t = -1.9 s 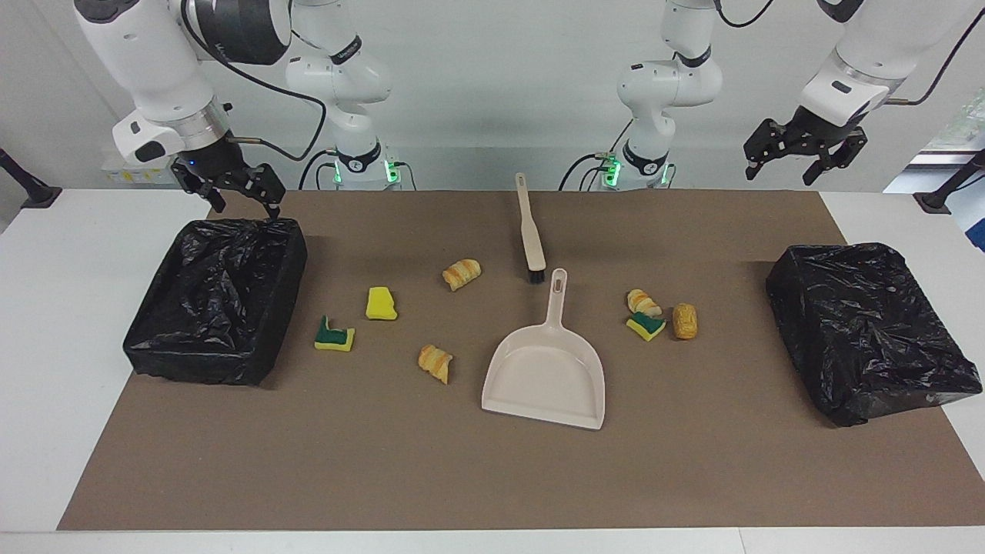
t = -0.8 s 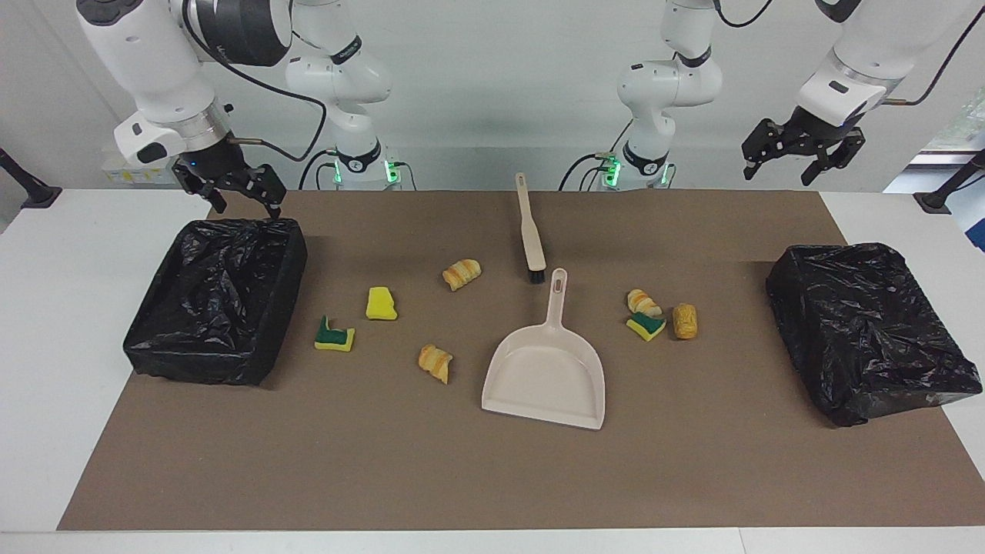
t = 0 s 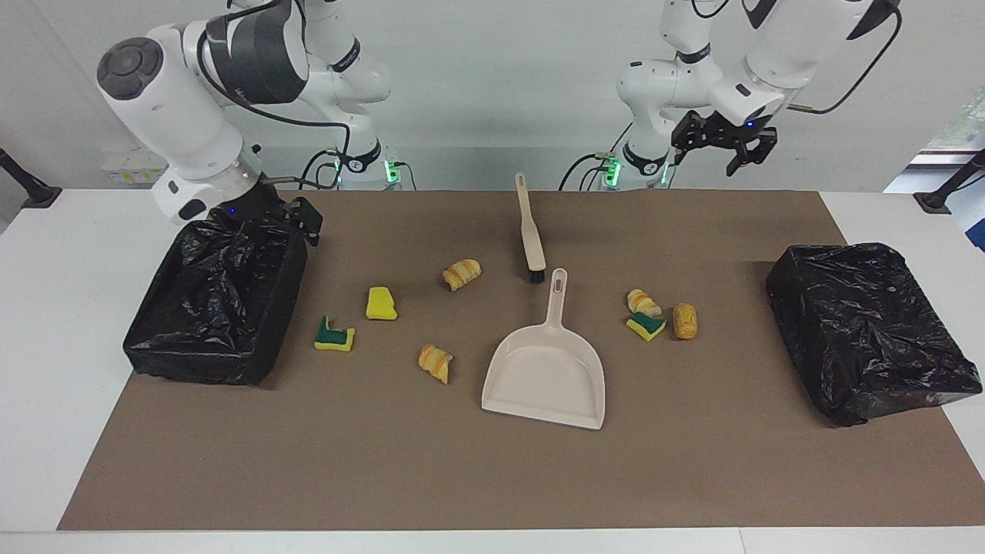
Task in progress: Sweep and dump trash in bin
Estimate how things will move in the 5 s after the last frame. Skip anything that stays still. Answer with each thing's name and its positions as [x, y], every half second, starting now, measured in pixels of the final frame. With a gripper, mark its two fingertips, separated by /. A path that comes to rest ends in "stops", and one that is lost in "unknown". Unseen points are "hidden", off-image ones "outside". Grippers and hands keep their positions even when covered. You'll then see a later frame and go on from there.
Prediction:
beige hand brush: [531, 234] [531, 234] [531, 234] hidden hidden hidden hidden hidden [570, 216] [635, 224] [716, 236]
robot's left gripper: [678, 161]/[726, 171] [598, 173]/[641, 182] [539, 186]/[577, 193] [510, 197]/[546, 204] [508, 203]/[535, 209] [517, 209]/[526, 211] [519, 207]/[528, 208] [528, 192]/[538, 194] [565, 185]/[575, 187] [631, 190]/[641, 192] [704, 202]/[715, 204]
robot's right gripper: [265, 244]/[315, 244] [361, 285]/[410, 285] [456, 292]/[501, 300] [503, 292]/[545, 302] [520, 286]/[562, 294] [531, 292]/[571, 299] [534, 293]/[568, 299] [540, 298]/[559, 302] [535, 302]/[556, 306] [534, 304]/[555, 307] [531, 309]/[546, 310]

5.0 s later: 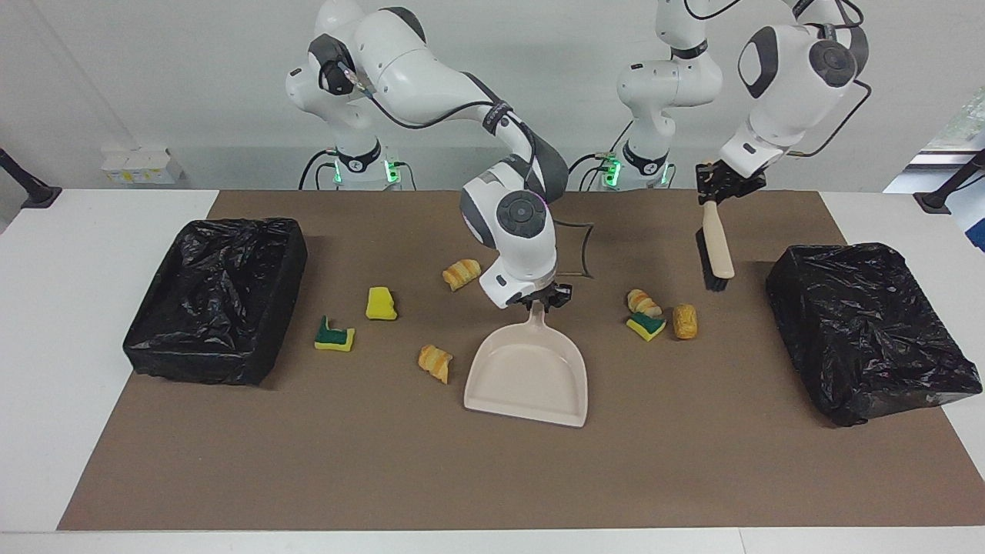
beige dustpan: [528, 366] [531, 358] [525, 348] [514, 331] [515, 316] [523, 312] [531, 313] [533, 314] [535, 315] [532, 311] [528, 304]
beige hand brush: [714, 235] [753, 247] [769, 257] [745, 266] [723, 277] [711, 286] [701, 289] [690, 284] [685, 283] stops
golden bread roll: [685, 320] [685, 320] [685, 320] [685, 320] [685, 320] [685, 320] [682, 320] [672, 318] [668, 317] stops
robot's left gripper: [700, 201]/[712, 203] [759, 218]/[771, 219] [753, 226]/[765, 227] [732, 231]/[744, 231] [711, 246]/[721, 246] [703, 256]/[714, 256] [689, 260]/[699, 261] [678, 255]/[688, 256] [673, 255]/[684, 256] stops
robot's right gripper: [530, 309]/[546, 310] [523, 305]/[539, 304] [499, 289]/[514, 286] [461, 290]/[471, 279] [455, 294]/[460, 280] [464, 304]/[468, 291] [474, 303]/[477, 290] [477, 307]/[479, 294] [481, 315]/[482, 301] [474, 308]/[475, 295] [474, 300]/[475, 287]

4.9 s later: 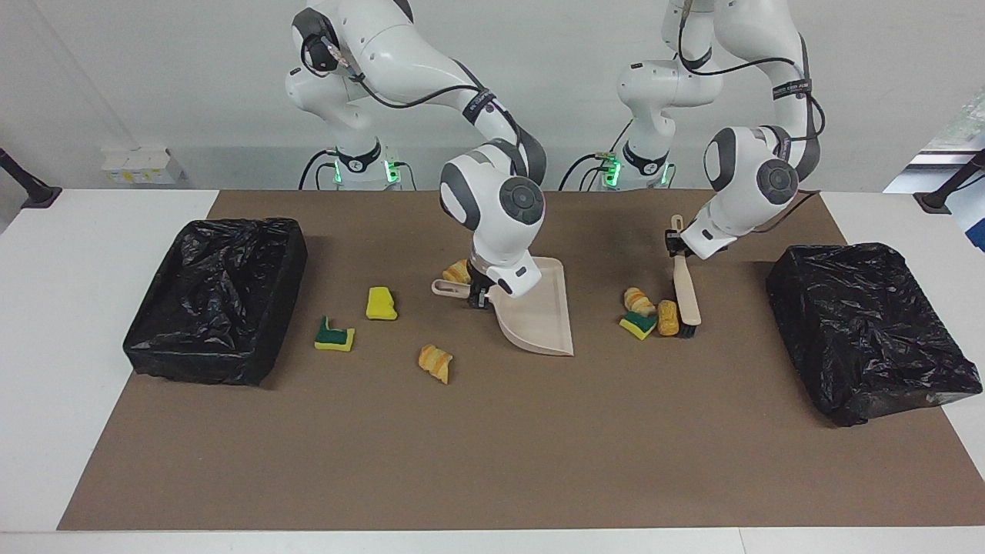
beige dustpan: [528, 305] [530, 303] [532, 302] [533, 307] [535, 312] [536, 315] [534, 314] [492, 310] [412, 311] [313, 300] [228, 276]
beige hand brush: [685, 283] [645, 282] [608, 280] [584, 276] [564, 272] [569, 264] [620, 261] [656, 263] [609, 254] [545, 245] [525, 242]
green and yellow sponge: [639, 325] [604, 309] [567, 296] [548, 306] [533, 316] [530, 321] [528, 321] [484, 316] [398, 317] [296, 303] [210, 278]
small striped croissant: [639, 302] [613, 296] [586, 292] [564, 297] [546, 303] [548, 307] [547, 305] [506, 299] [427, 299] [329, 288] [248, 269]
golden bread roll: [668, 317] [633, 318] [599, 319] [581, 324] [566, 331] [562, 336] [561, 336] [517, 332] [431, 336] [327, 326] [239, 305]
robot's left gripper: [672, 255]/[682, 256] [631, 256]/[641, 256] [591, 253]/[600, 253] [559, 247]/[568, 246] [541, 245]/[550, 243] [548, 237]/[558, 236] [597, 223]/[608, 222] [655, 233]/[666, 233] [603, 222]/[613, 222] [522, 209]/[532, 209] [508, 217]/[518, 217]
robot's right gripper: [473, 302]/[473, 288] [476, 298]/[477, 285] [476, 298]/[477, 285] [478, 300]/[479, 287] [480, 306]/[482, 293] [478, 313]/[480, 300] [476, 313]/[478, 300] [437, 302]/[441, 288] [339, 305]/[345, 290] [236, 288]/[244, 273] [134, 249]/[144, 234]

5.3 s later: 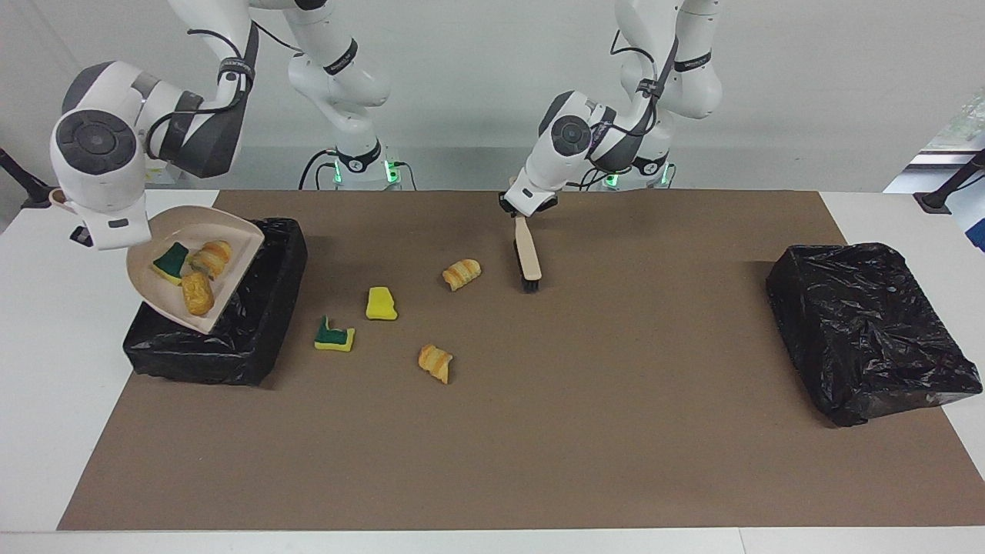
beige dustpan: [188, 262] [180, 262] [155, 237] [204, 247] [274, 275] [365, 304] [460, 332] [518, 358] [538, 366] [534, 360] [531, 355]
green and yellow sponge: [169, 263] [210, 277] [228, 287] hidden hidden [229, 288] stops
small striped croissant: [211, 257] [250, 275] [263, 277] [263, 277] hidden [263, 277] stops
golden bread roll: [197, 292] [247, 307] [248, 309] [248, 309] hidden [248, 309] stops
robot's left gripper: [511, 215]/[521, 215] [517, 211]/[526, 211] [521, 210]/[533, 210] [511, 207]/[546, 208] [565, 217]/[604, 214] [653, 232]/[697, 233] [753, 223]/[807, 226] [787, 199]/[844, 206] [767, 198]/[818, 200] stops
robot's right gripper: [104, 229]/[116, 215] [101, 224]/[112, 209] [65, 197]/[75, 181] [121, 219]/[130, 204] [198, 243]/[209, 229] [309, 257]/[322, 246] [420, 274]/[435, 268] [502, 304]/[517, 301] [527, 309]/[542, 307] [521, 303]/[536, 302] [508, 298]/[532, 296]

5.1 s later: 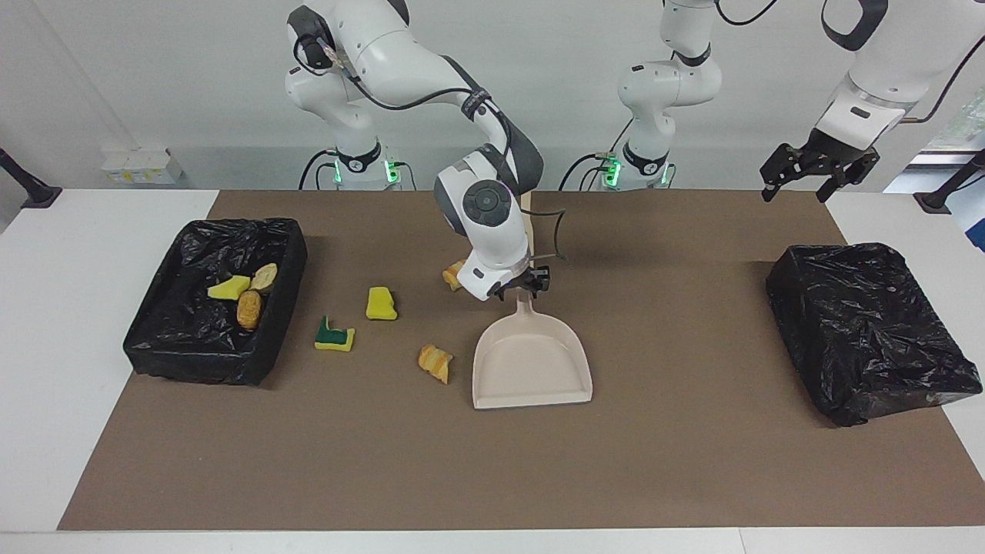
beige hand brush: [525, 237] [525, 237] [525, 237] [525, 237] [525, 237] [525, 237] [519, 236] [506, 234] [449, 229] [364, 266] [323, 302]
robot's left gripper: [770, 197]/[820, 197] [770, 197]/[820, 197] [770, 197]/[820, 197] [770, 197]/[820, 197] [770, 197]/[820, 197] [775, 194]/[826, 194] [756, 194]/[808, 196] [753, 194]/[805, 196] [695, 198]/[745, 207] [580, 232]/[625, 243] [518, 285]/[559, 291]
robot's right gripper: [505, 298]/[533, 296] [492, 252]/[536, 251] [506, 219]/[546, 219] [515, 211]/[548, 212] [516, 215]/[540, 217] [512, 212]/[536, 214] [516, 207]/[535, 208] [508, 203]/[518, 204] [452, 187]/[463, 189] [361, 224]/[372, 225] [308, 264]/[320, 266]

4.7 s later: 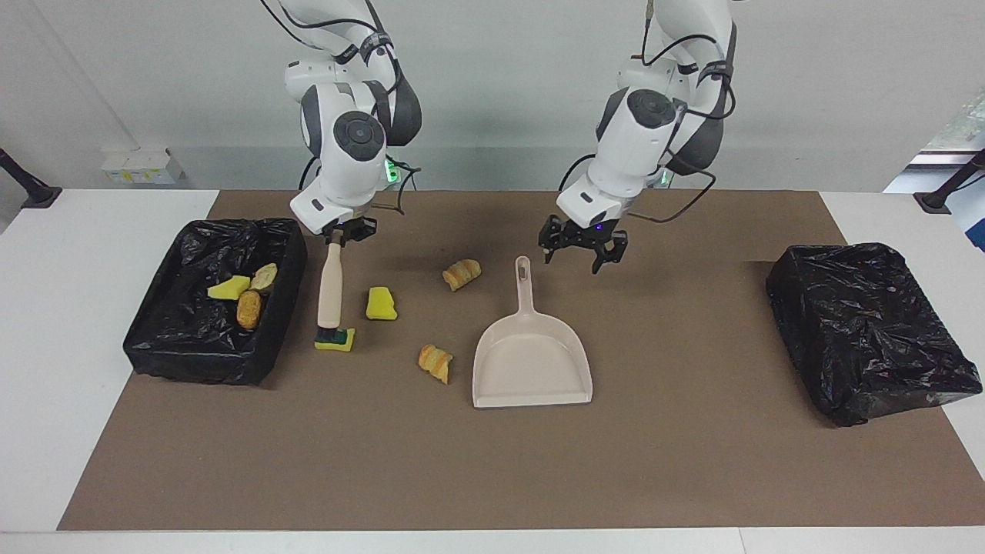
beige dustpan: [531, 354] [531, 354] [531, 354] [533, 353] [557, 347] [571, 325] [562, 291] [545, 274] stops
beige hand brush: [331, 285] [319, 312] [363, 305] [359, 288] [363, 292] [387, 294] [417, 291] [412, 300] [401, 334] [384, 359] [376, 374]
green and yellow sponge: [334, 336] [334, 336] [374, 332] [400, 329] [400, 329] [415, 328] [438, 327] [430, 334] [404, 354] [397, 365] [401, 364]
yellow sponge piece: [380, 305] [380, 305] [382, 304] [399, 299] [399, 299] [415, 299] [443, 299] [453, 300] stops
robot's left gripper: [549, 261]/[592, 270] [506, 287]/[547, 293] [504, 292]/[543, 300] [515, 299]/[530, 302] [535, 298]/[550, 301] [599, 262]/[612, 269] [607, 247]/[617, 257] [587, 235]/[594, 246] stops
robot's right gripper: [329, 242]/[341, 244] [313, 270]/[325, 272] [360, 264]/[371, 265] [344, 245]/[356, 244] [340, 253]/[352, 251] [379, 260]/[390, 260] [423, 251]/[434, 251] [393, 260]/[405, 259] [391, 298]/[402, 296] [365, 306]/[378, 304] [332, 342]/[344, 338]

